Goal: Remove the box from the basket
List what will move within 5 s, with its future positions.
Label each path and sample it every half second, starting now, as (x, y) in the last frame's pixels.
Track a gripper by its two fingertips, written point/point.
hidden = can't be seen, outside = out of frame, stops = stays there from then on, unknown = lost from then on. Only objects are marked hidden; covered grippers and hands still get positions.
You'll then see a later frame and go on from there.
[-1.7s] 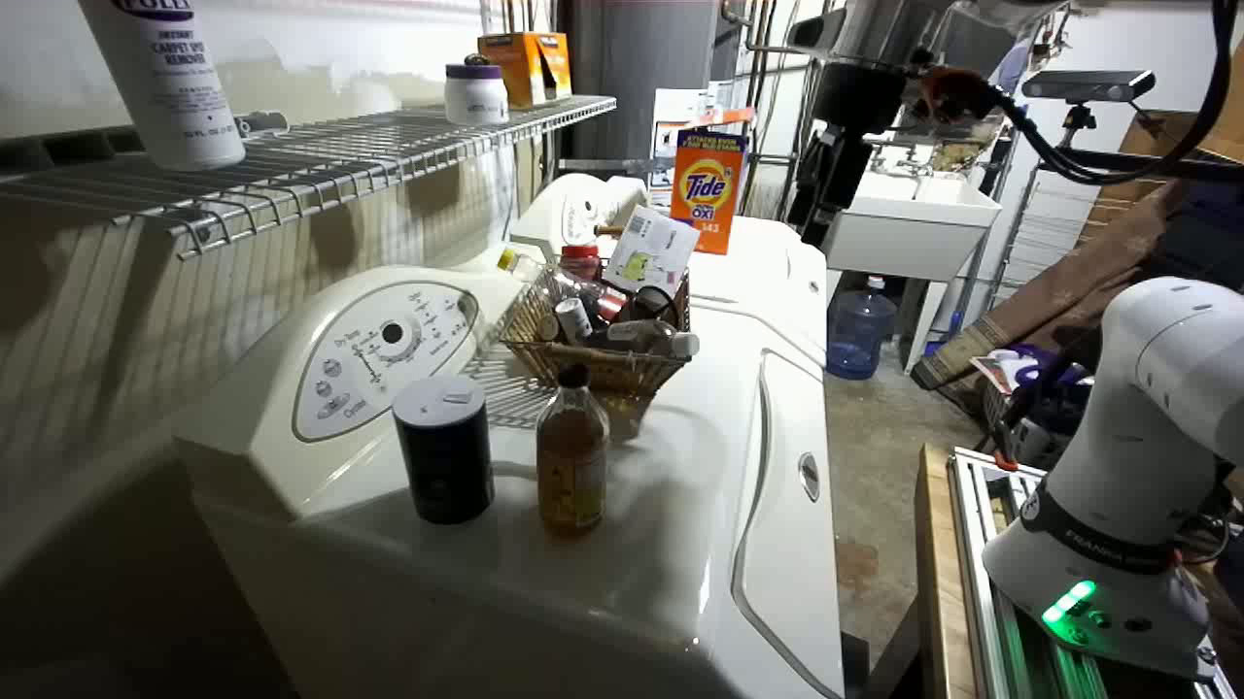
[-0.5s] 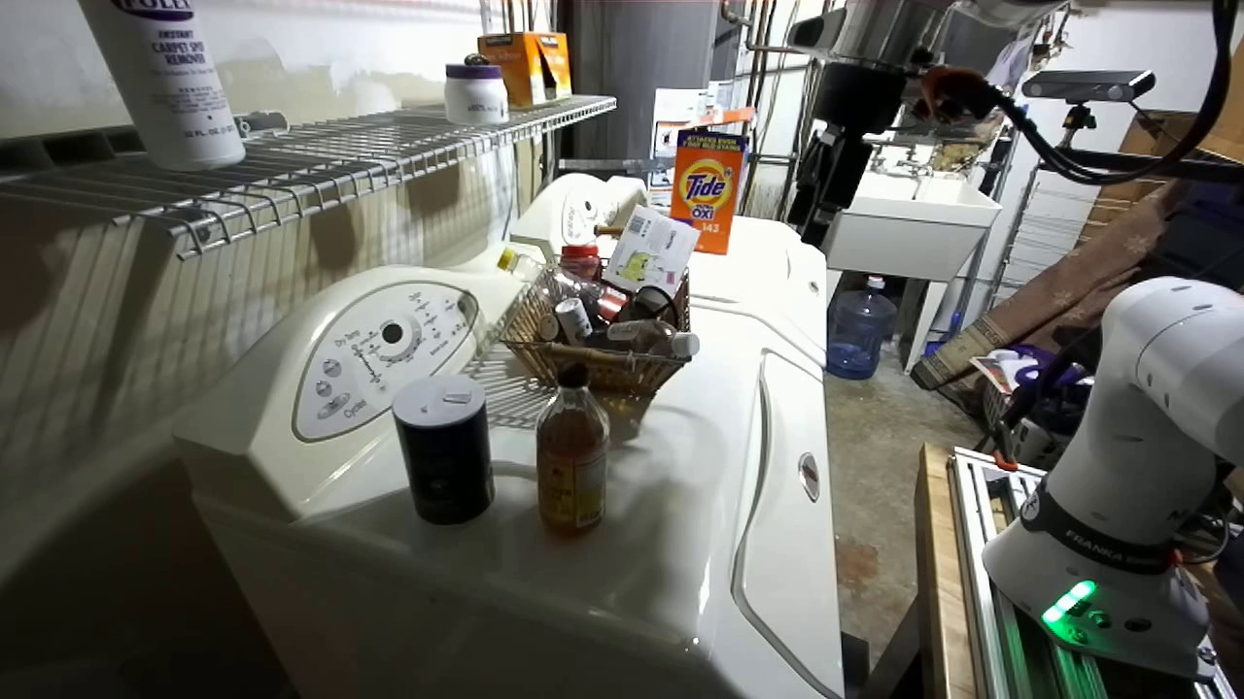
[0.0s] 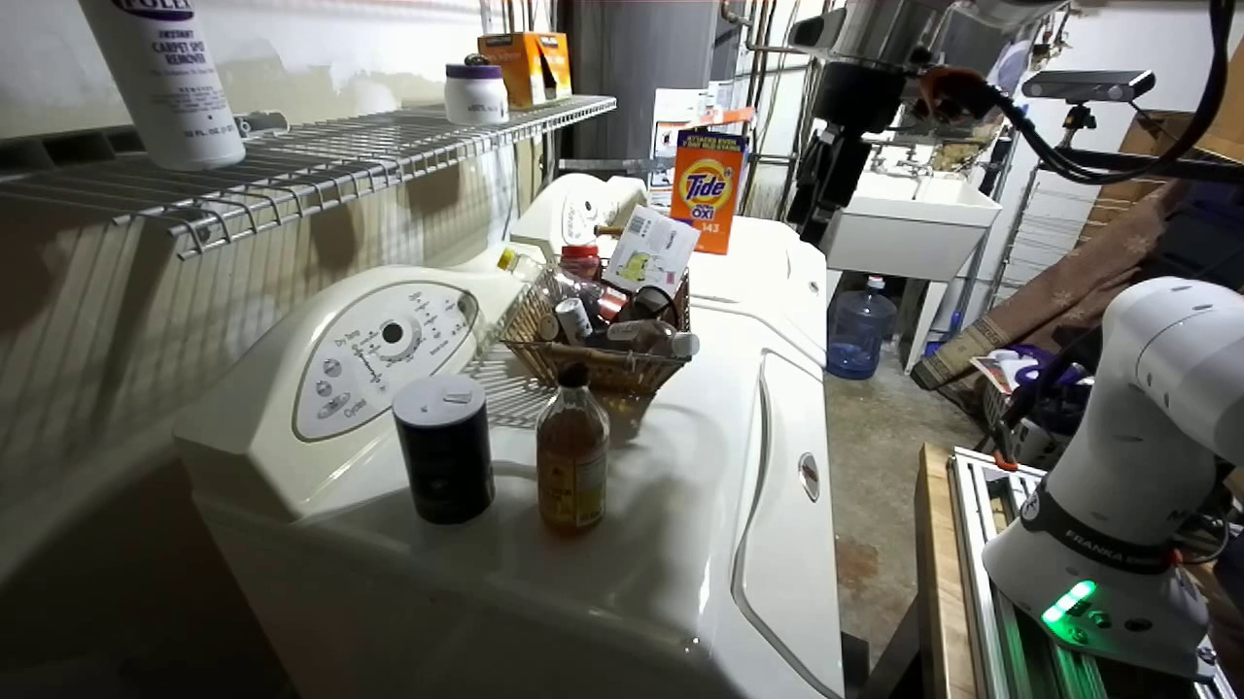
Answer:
gripper: (795, 224)/(806, 241) (792, 195)/(800, 202) (788, 201)/(796, 195) (779, 194)/(784, 187) (766, 210)/(772, 204) (727, 224)/(734, 219) (701, 217)/(710, 210) (701, 217)/(710, 209) (696, 230)/(707, 219) (692, 245)/(703, 233) (686, 249)/(700, 235)

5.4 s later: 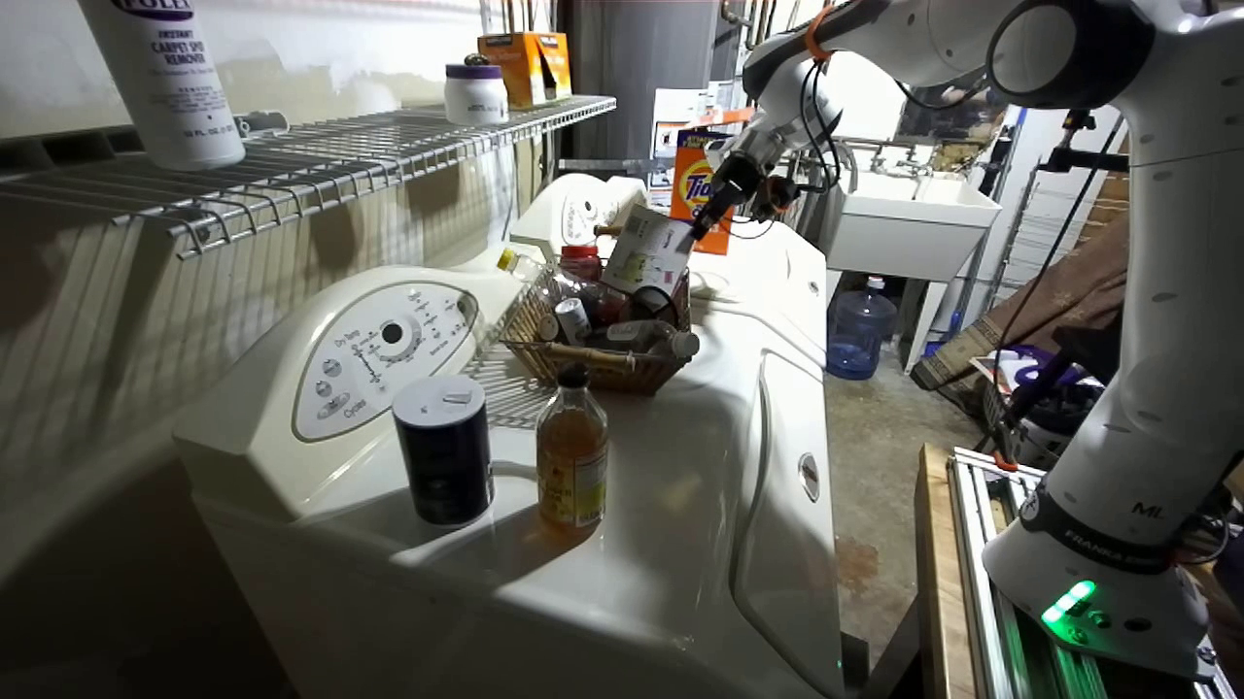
white and pink box: (649, 254) (648, 253) (647, 243) (657, 217) (682, 210) (713, 213) (733, 223) (745, 233) (748, 239) stops
gripper: (685, 250)/(695, 239) (684, 248)/(694, 237) (685, 236)/(696, 226) (694, 209)/(706, 198) (720, 187)/(731, 177) (753, 197)/(759, 187) (771, 207)/(772, 202) (779, 211)/(777, 212) (783, 210)/(780, 215) (776, 212)/(772, 220) (782, 197)/(770, 203)

